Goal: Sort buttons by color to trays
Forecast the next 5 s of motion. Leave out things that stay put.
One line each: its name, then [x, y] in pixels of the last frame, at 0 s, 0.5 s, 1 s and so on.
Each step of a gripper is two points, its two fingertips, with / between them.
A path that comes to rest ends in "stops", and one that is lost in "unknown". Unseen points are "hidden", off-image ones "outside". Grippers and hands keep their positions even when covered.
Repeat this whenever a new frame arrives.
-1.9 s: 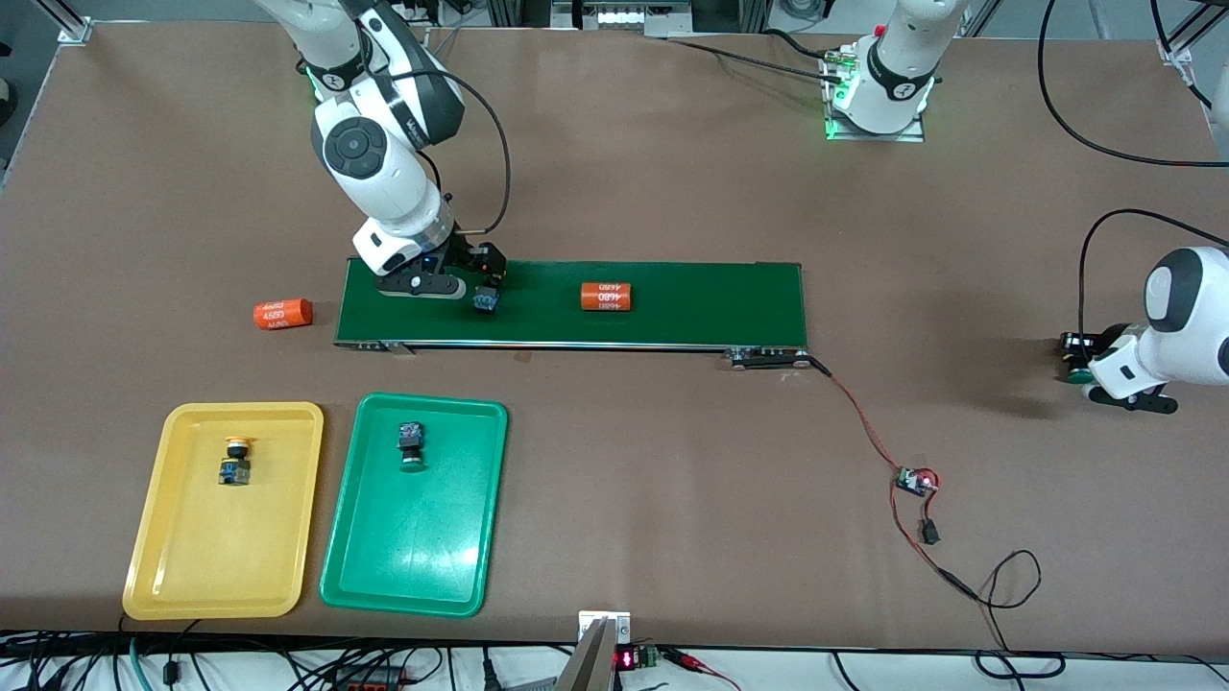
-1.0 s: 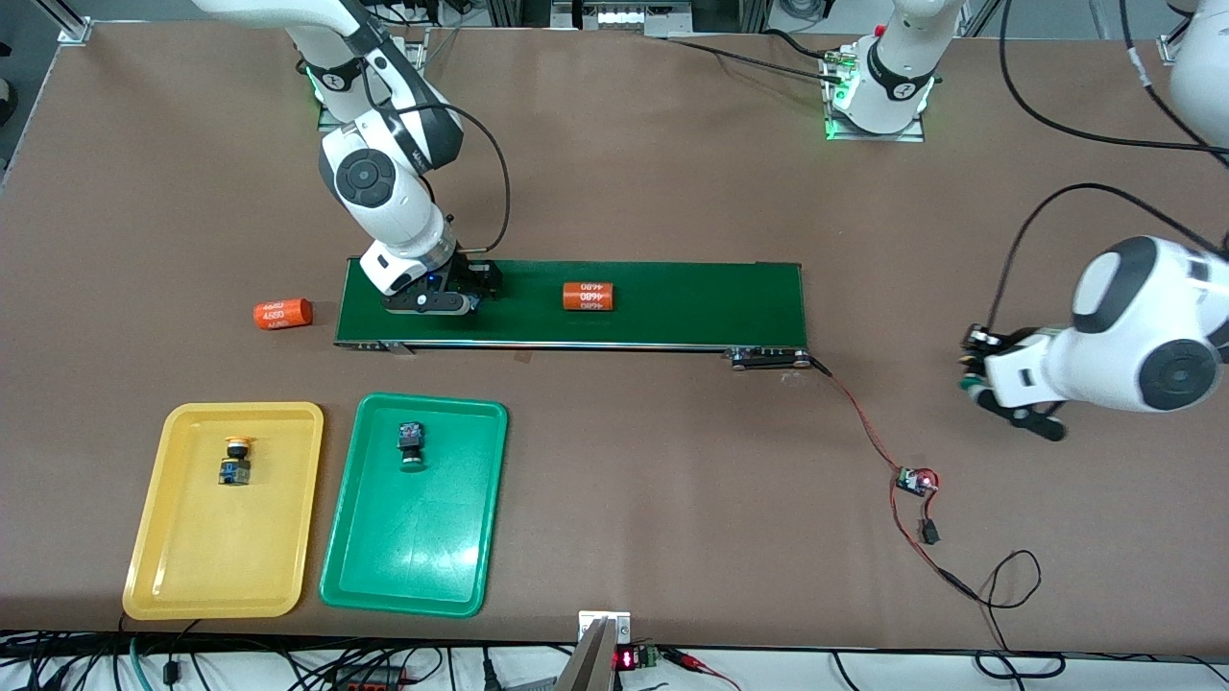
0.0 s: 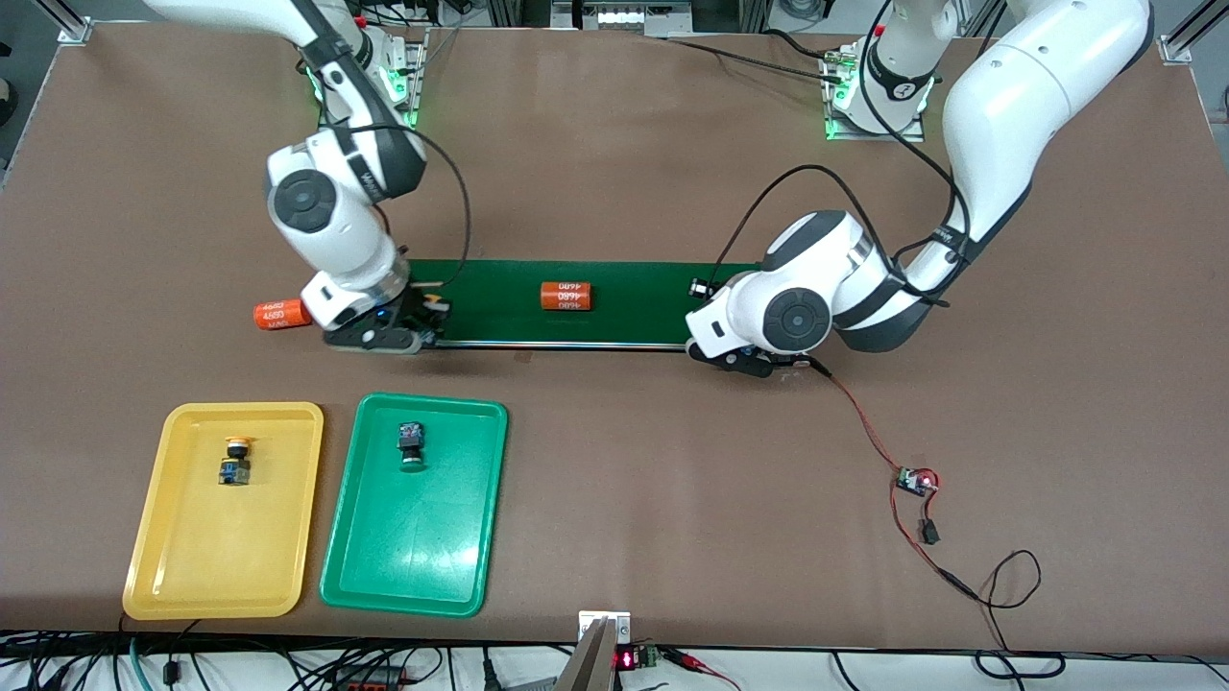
yellow push button: [424, 324] [339, 375] [281, 430] [270, 448] stops
green push button: hidden hidden [697, 307] [687, 307] [675, 307] [664, 307] [653, 307] [642, 307] [631, 307] [619, 307] [608, 307]
orange cylinder: [565, 296] [554, 296] [544, 296] [532, 296] [521, 295] [509, 294] [498, 294] [487, 294] [476, 294] [465, 294] [454, 293]
robot's left gripper: [707, 289]/[729, 296] [688, 279]/[735, 285] [743, 325]/[801, 324] [854, 358]/[919, 362] [965, 329]/[1036, 342] [1010, 275]/[1092, 284] [1003, 251]/[1081, 260] [997, 251]/[1075, 261] stops
robot's right gripper: [417, 332]/[440, 333] [334, 384]/[358, 383] [271, 435]/[296, 431] [249, 460]/[274, 455] [247, 465]/[280, 459] [231, 465]/[286, 455] [241, 422]/[302, 415] [247, 368]/[312, 365] [240, 302]/[306, 302] [301, 284]/[365, 282] [362, 284]/[426, 278]

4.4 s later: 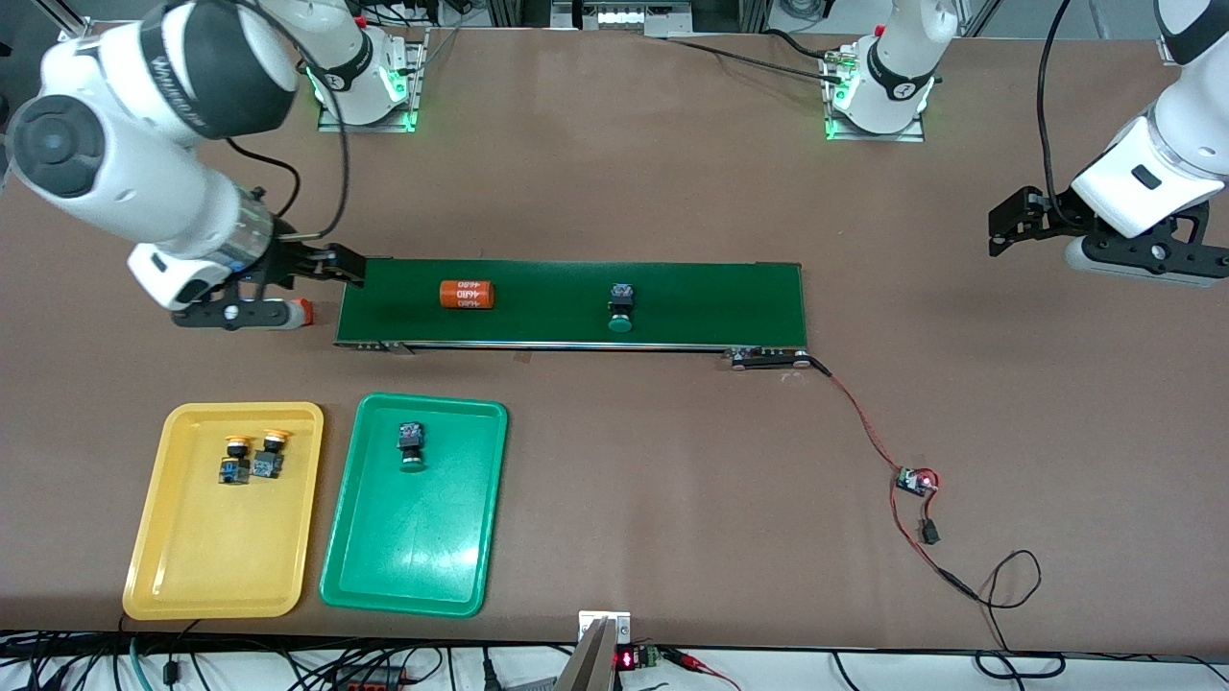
green push button: [620, 307] [609, 307] [597, 307] [586, 307] [575, 307] [564, 307] [554, 307] [543, 307] [532, 307] [520, 307] hidden
orange cylinder: [467, 294] [455, 293] [444, 292] [433, 292] [422, 291] [412, 290] [401, 290] [390, 290] [380, 290] [369, 290] [357, 288]
robot's right gripper: [293, 283]/[358, 282] [356, 284]/[420, 279] [415, 275]/[476, 271] [435, 256]/[493, 253] [460, 251]/[516, 248] [476, 260]/[530, 258] [484, 265]/[537, 263] [490, 268]/[542, 266] [491, 284]/[543, 283] [486, 303]/[537, 304] [487, 305]/[536, 305]

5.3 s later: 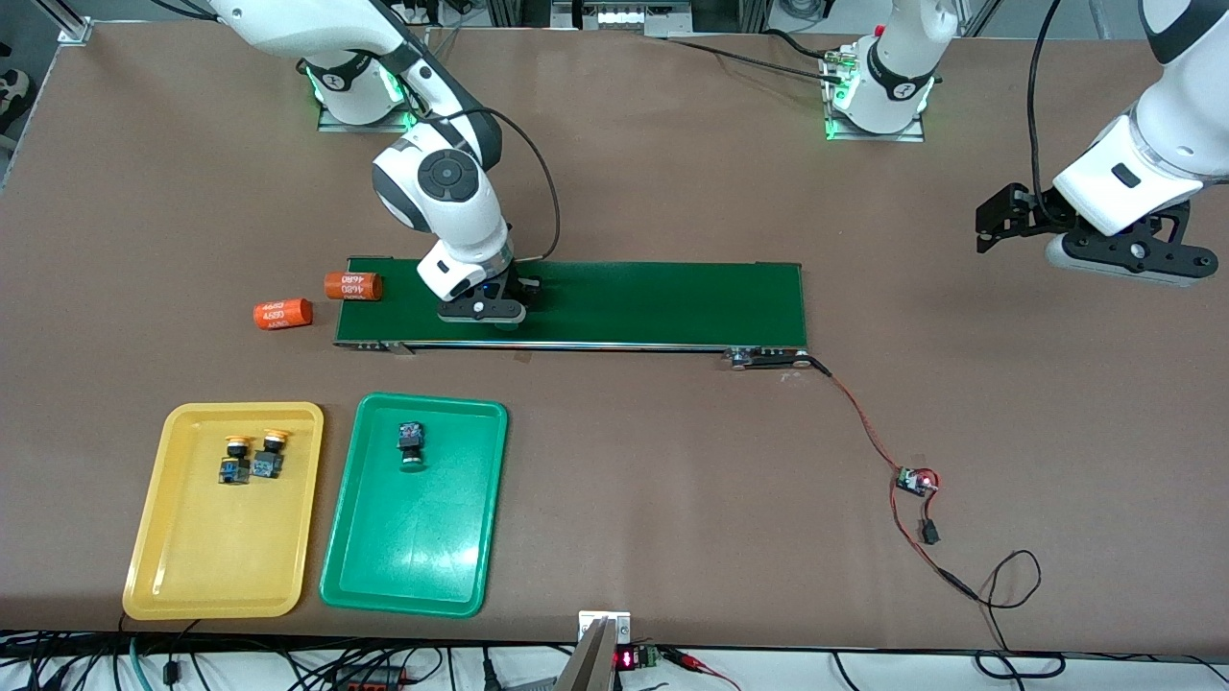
orange cylinder: [351, 286] [337, 280] [322, 275] [307, 269] [310, 251] hidden hidden hidden hidden [319, 217] [319, 217]
orange cylinder: [282, 313] [279, 321] [276, 328] [273, 336] stops
robot's right gripper: [494, 311]/[522, 311] [485, 331]/[508, 332] [442, 381]/[467, 381] [457, 421]/[481, 420] [445, 443]/[468, 441] [425, 451]/[470, 449] [413, 449]/[468, 447] [350, 420]/[411, 422] [268, 365]/[335, 371] [174, 310]/[247, 313] [105, 282]/[181, 280]

